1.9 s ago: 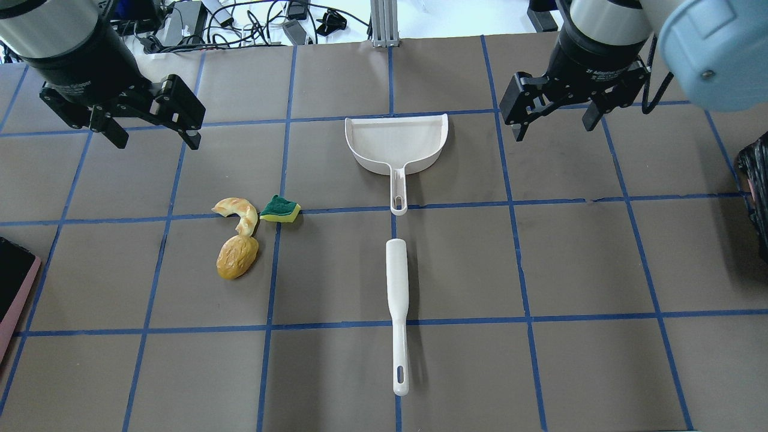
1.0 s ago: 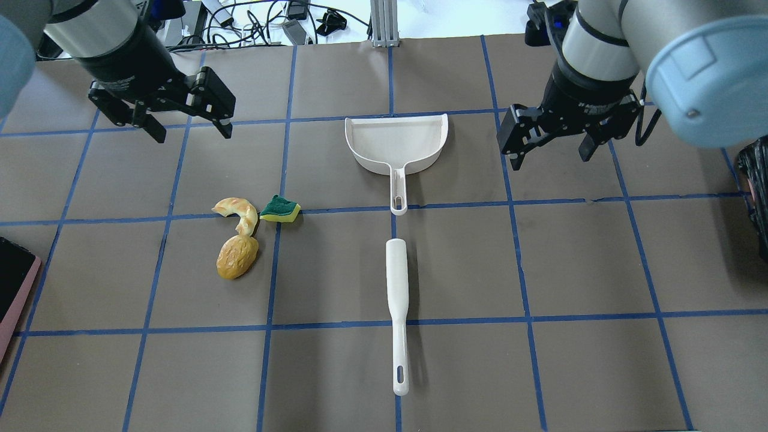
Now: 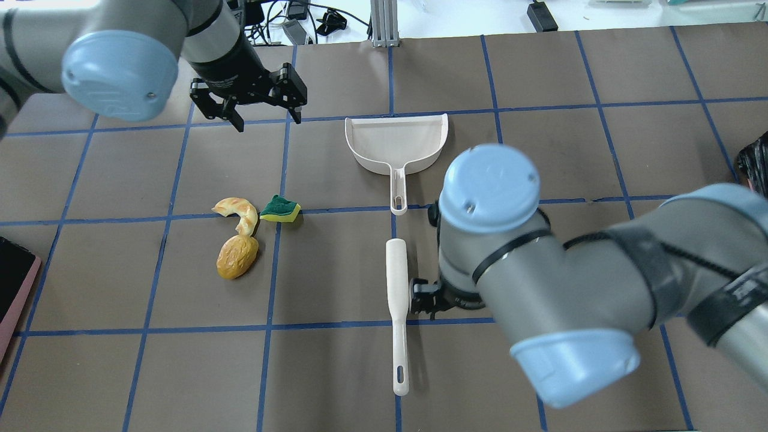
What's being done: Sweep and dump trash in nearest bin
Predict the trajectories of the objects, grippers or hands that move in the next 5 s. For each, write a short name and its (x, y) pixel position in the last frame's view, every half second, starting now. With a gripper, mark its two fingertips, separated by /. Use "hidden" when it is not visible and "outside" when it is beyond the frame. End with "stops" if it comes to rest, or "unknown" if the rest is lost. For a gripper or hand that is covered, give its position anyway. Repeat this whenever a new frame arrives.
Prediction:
white dustpan: (397, 151) (397, 151) (397, 151) (397, 151) (398, 150) (404, 143) (367, 107) (277, 85) (190, 130) (140, 174) (127, 209)
white hand brush: (398, 313) (398, 313) (398, 313) (398, 313) (398, 313) (397, 313) (398, 312) (397, 300) (385, 275) (366, 260) (312, 263)
robot's left gripper: (266, 130)/(317, 122) (325, 151)/(373, 146) (366, 175)/(411, 172) (383, 191)/(425, 191) (393, 201)/(413, 201) (395, 200)/(411, 200) (355, 152)/(371, 154) (226, 126)/(240, 132) (109, 157)/(116, 168) (43, 189)/(39, 202) (40, 206)/(34, 220)
robot's right gripper: (417, 338)/(471, 335) (381, 375)/(432, 376) (371, 376)/(415, 375) (377, 373)/(415, 372) (383, 375)/(420, 373) (390, 375)/(415, 374) (395, 374)/(410, 373) (393, 360)/(409, 360) (374, 334)/(389, 336) (342, 312)/(356, 316) (295, 304)/(308, 309)

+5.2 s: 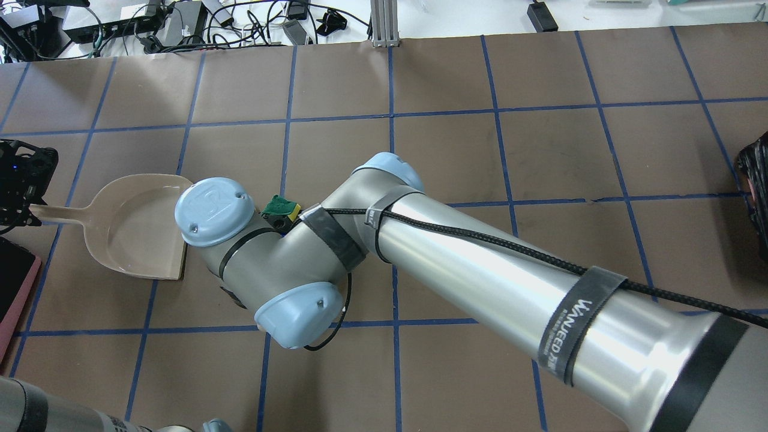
white hand brush: (274, 269) hidden hidden hidden (191, 247) (178, 242) (166, 242) (168, 244) (193, 240) (218, 236) (270, 208)
curved croissant piece: hidden (238, 214) (238, 214) (235, 210) (226, 196) (206, 187) (195, 184) (192, 184) hidden hidden (192, 193)
robot's right gripper: (269, 313)/(281, 319) (236, 333)/(248, 340) (216, 321)/(227, 328) (198, 316)/(210, 322) (176, 299)/(189, 304) (161, 291)/(175, 293) (159, 296)/(175, 294) (148, 311)/(164, 308) (158, 321)/(175, 319) (208, 286)/(224, 285) (261, 256)/(275, 258)

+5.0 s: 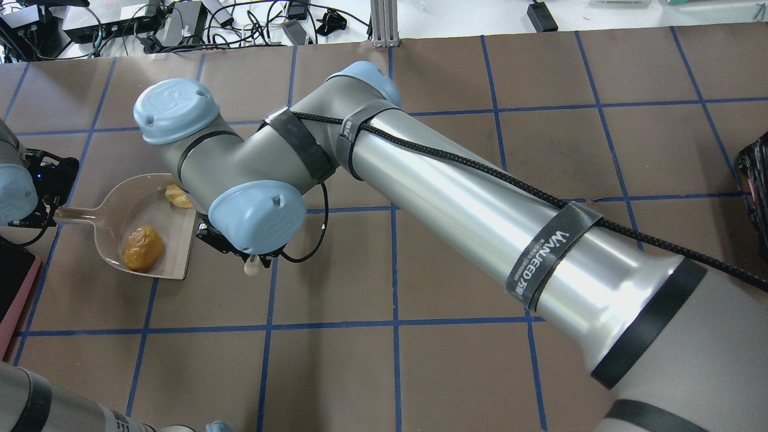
white dustpan: (139, 224) (139, 224) (139, 224) (139, 224) (139, 224) (139, 224) (139, 224) (139, 224) (139, 223) (138, 221) (117, 203)
white hand brush: (268, 209) (301, 191) (294, 189) (270, 201) (239, 214) (212, 224) (185, 234) (179, 227) (210, 192) (268, 176) (369, 239)
curved croissant piece: (192, 193) (193, 193) (192, 194) hidden hidden hidden hidden (156, 198) (155, 203) (155, 202) (138, 186)
green and yellow sponge: hidden hidden hidden hidden hidden hidden hidden hidden (145, 227) (144, 226) (127, 209)
golden oval bread roll: (143, 248) (143, 248) (143, 248) (143, 248) (143, 248) hidden hidden hidden (136, 253) (135, 252) (117, 238)
robot's left gripper: (63, 211)/(58, 225) (64, 212)/(58, 225) (64, 212)/(59, 226) (65, 212)/(59, 226) (65, 213)/(60, 226) (65, 213)/(60, 227) (65, 213)/(60, 226) (66, 212)/(60, 225) (64, 210)/(59, 223) (60, 207)/(54, 221) (42, 200)/(37, 215)
robot's right gripper: (259, 257)/(273, 259) (270, 240)/(283, 243) (258, 235)/(270, 239) (242, 248)/(254, 251) (215, 267)/(228, 267) (191, 281)/(205, 278) (166, 295)/(180, 290) (179, 284)/(193, 279) (218, 242)/(233, 239) (299, 236)/(315, 234) (373, 294)/(390, 293)

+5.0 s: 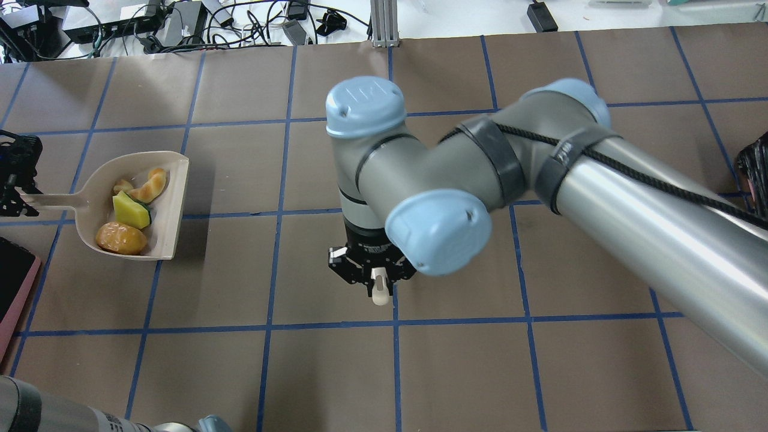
white dustpan: (121, 204) (51, 191) hidden hidden hidden hidden hidden hidden hidden hidden hidden
white hand brush: (368, 238) (387, 257) (382, 280) (380, 291) (386, 296) (386, 298) (386, 297) (388, 296) (393, 295) stops
curved croissant piece: (142, 187) (73, 173) hidden hidden hidden hidden hidden hidden hidden hidden hidden
green and yellow sponge: (131, 210) (61, 199) hidden hidden hidden hidden hidden hidden hidden hidden hidden
golden oval bread roll: (121, 239) (53, 229) hidden hidden hidden hidden hidden hidden hidden hidden hidden
robot's left gripper: (45, 200)/(40, 215) outside outside outside outside outside outside outside outside outside outside
robot's right gripper: (370, 291)/(386, 290) (392, 315)/(407, 315) (386, 336)/(401, 336) (385, 348)/(400, 348) (391, 355)/(405, 354) (391, 356)/(405, 355) (390, 355)/(405, 354) (386, 353)/(408, 352) (373, 348)/(421, 345) (367, 316)/(418, 311) (344, 261)/(401, 256)

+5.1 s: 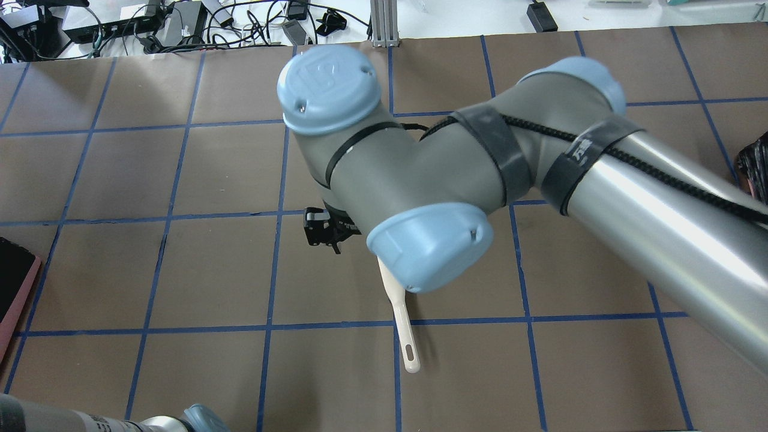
white dustpan: hidden hidden hidden (134, 78) (224, 76) (300, 104) (350, 127) (376, 138) (382, 146) (387, 152) (390, 155)
robot's left gripper: outside outside outside (37, 117)/(48, 131) (160, 130)/(176, 138) (257, 156)/(273, 160) (309, 178)/(325, 181) (349, 187)/(365, 190) (362, 195)/(378, 197) (369, 197)/(385, 198) (376, 202)/(392, 202)
robot's right gripper: (342, 249)/(402, 244) (400, 198)/(467, 189) (507, 142)/(575, 130) (555, 123)/(623, 111) stops

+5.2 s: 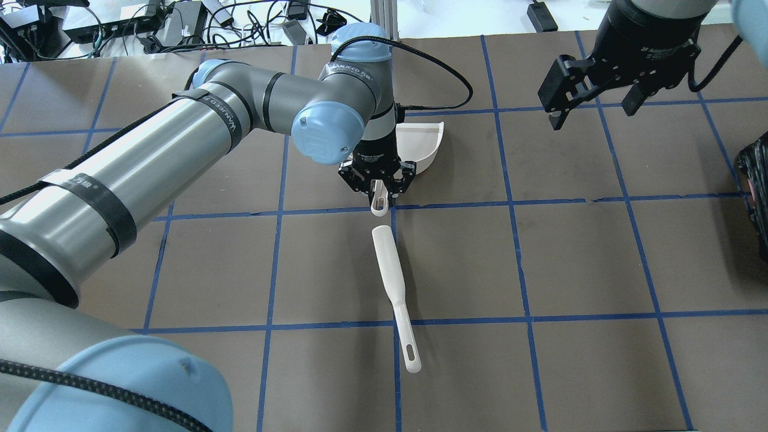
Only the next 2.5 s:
robot's left gripper: (377, 203)/(393, 204) (377, 208)/(395, 208) (371, 206)/(410, 204) (342, 181)/(390, 176) (263, 135)/(314, 134) (184, 122)/(242, 123)

